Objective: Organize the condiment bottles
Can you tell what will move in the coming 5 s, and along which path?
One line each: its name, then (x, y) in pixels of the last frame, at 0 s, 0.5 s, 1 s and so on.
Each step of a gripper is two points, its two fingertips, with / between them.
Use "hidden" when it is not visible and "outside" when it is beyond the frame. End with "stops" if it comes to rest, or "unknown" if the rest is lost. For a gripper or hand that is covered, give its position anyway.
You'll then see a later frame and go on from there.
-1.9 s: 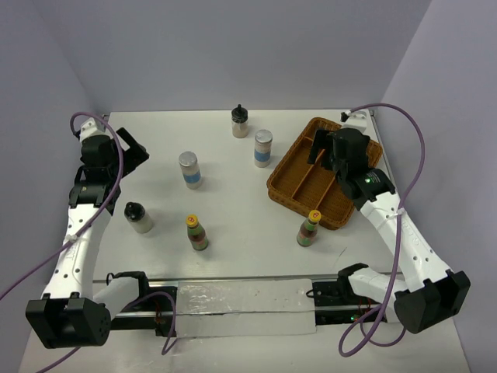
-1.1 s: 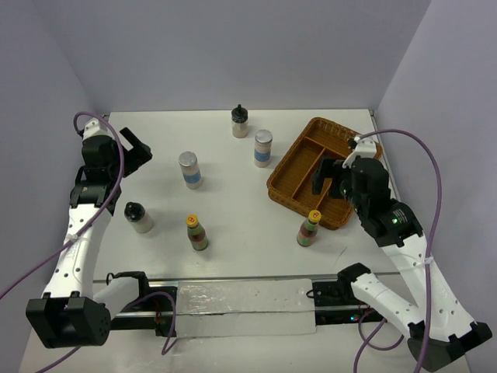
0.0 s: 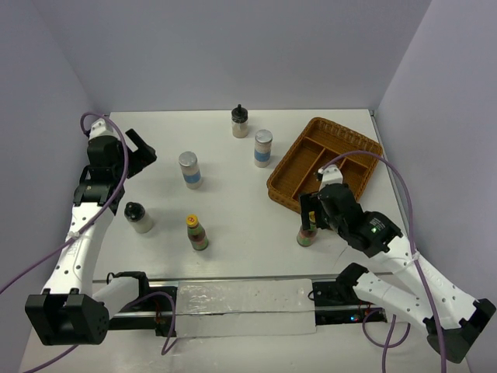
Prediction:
yellow-capped sauce bottle: (308, 229) (308, 229) (308, 229) (308, 229) (309, 229) (313, 226) (321, 188) (327, 159) (346, 147) (360, 136) (359, 128)
robot's right gripper: (302, 214)/(329, 208) (301, 216)/(324, 209) (302, 217)/(322, 211) (302, 216)/(319, 211) (305, 215)/(315, 212) (306, 211)/(318, 207) (315, 166)/(328, 165) (336, 136)/(348, 139) (357, 128)/(368, 132) (370, 114)/(380, 119) (369, 104)/(379, 109)

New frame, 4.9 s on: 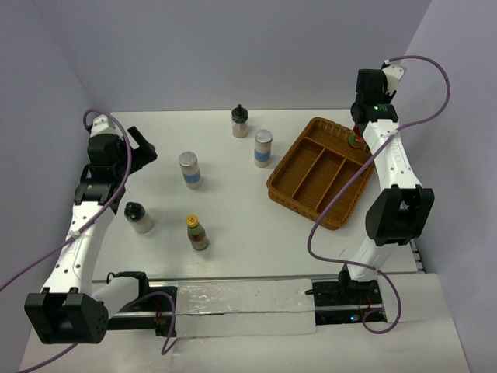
yellow-capped sauce bottle: (361, 129) (354, 125) (344, 127) (338, 128) (334, 128) stops
robot's left gripper: (128, 159)/(153, 146) (127, 158)/(152, 145) (125, 154)/(150, 141) (126, 151)/(150, 138) (126, 152)/(150, 139) (125, 152)/(149, 139) (126, 155)/(151, 142) (114, 159)/(139, 142) (111, 170)/(135, 152) stops
robot's right gripper: (368, 108)/(378, 113) (362, 103)/(372, 107) (350, 106)/(360, 110) (342, 110)/(351, 114) (336, 110)/(345, 113) (328, 109)/(347, 115) (325, 99)/(349, 107) (245, 106)/(276, 104) (192, 200)/(216, 183) (179, 227)/(200, 206) (181, 226)/(199, 209)

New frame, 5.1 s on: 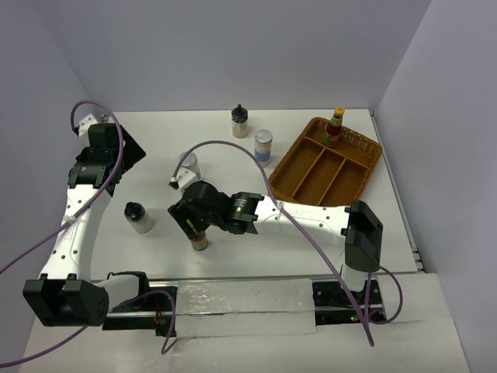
yellow-capped sauce bottle: (196, 233) (196, 233) (196, 233) (196, 233) (199, 231) (223, 197) (332, 141) (371, 143) (370, 135) (362, 138) (357, 140)
robot's right gripper: (182, 226)/(199, 210) (185, 228)/(201, 213) (185, 229)/(200, 215) (186, 229)/(198, 217) (187, 226)/(196, 217) (209, 199)/(220, 192) (326, 122)/(339, 125) (379, 125)/(392, 131) (375, 118)/(386, 123) (366, 122)/(376, 127) (360, 125)/(370, 130)

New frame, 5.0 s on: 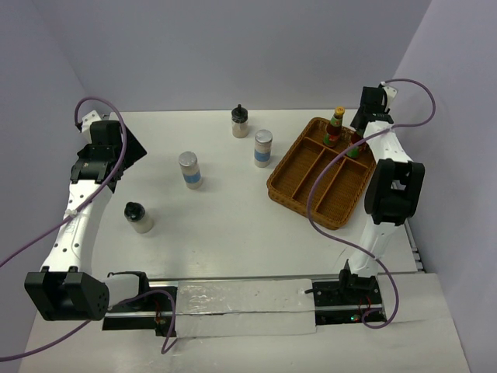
blue-label shaker with silver lid: (262, 148) (262, 148) (262, 148) (262, 148) (262, 148) (262, 148) (261, 148) (274, 147) (295, 144) (309, 144) (306, 149)
robot's right gripper: (360, 125)/(371, 130) (351, 122)/(371, 131) (358, 88)/(382, 99) (248, 103)/(275, 103) (247, 136)/(272, 134) (249, 139)/(273, 137) (251, 141)/(272, 138) (254, 139)/(271, 137) (303, 103)/(322, 107) (304, 135)/(321, 137) (301, 139)/(318, 141)

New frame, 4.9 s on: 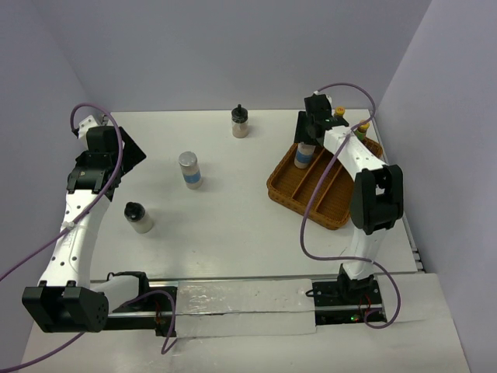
blue-label shaker with silver lid: (190, 170) (190, 170) (190, 170) (190, 170) (190, 170) (191, 170) (192, 170) (224, 163) (284, 152) (293, 159) (294, 163)
robot's left gripper: (112, 171)/(137, 153) (113, 171)/(137, 153) (113, 171)/(138, 153) (109, 173)/(133, 154) (102, 175)/(125, 155) stops
robot's right gripper: (301, 139)/(318, 142) (297, 138)/(321, 141) (284, 110)/(312, 113) (219, 123)/(246, 118) (176, 153)/(201, 144) (177, 163)/(201, 154) (180, 167)/(195, 160) (194, 154)/(212, 148) (280, 127)/(299, 128) (288, 148)/(306, 149) (284, 154)/(301, 154)

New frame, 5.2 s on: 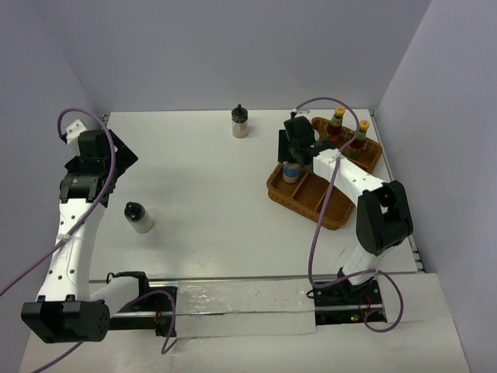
robot's left gripper: (102, 175)/(126, 155) (107, 175)/(131, 155) (117, 167)/(141, 149) (120, 167)/(144, 150) (122, 166)/(146, 149) (123, 166)/(147, 150) (124, 166)/(148, 150) (125, 167)/(148, 151) (125, 167)/(148, 151) (123, 166)/(146, 150) (119, 170)/(143, 153)
robot's right gripper: (284, 155)/(301, 155) (281, 137)/(306, 138) (243, 97)/(269, 97) (231, 113)/(254, 113) (226, 112)/(248, 112) (226, 119)/(248, 119) (224, 119)/(246, 118) (226, 116)/(247, 117) (229, 115)/(245, 116) (229, 116)/(247, 116) (250, 137)/(270, 133)

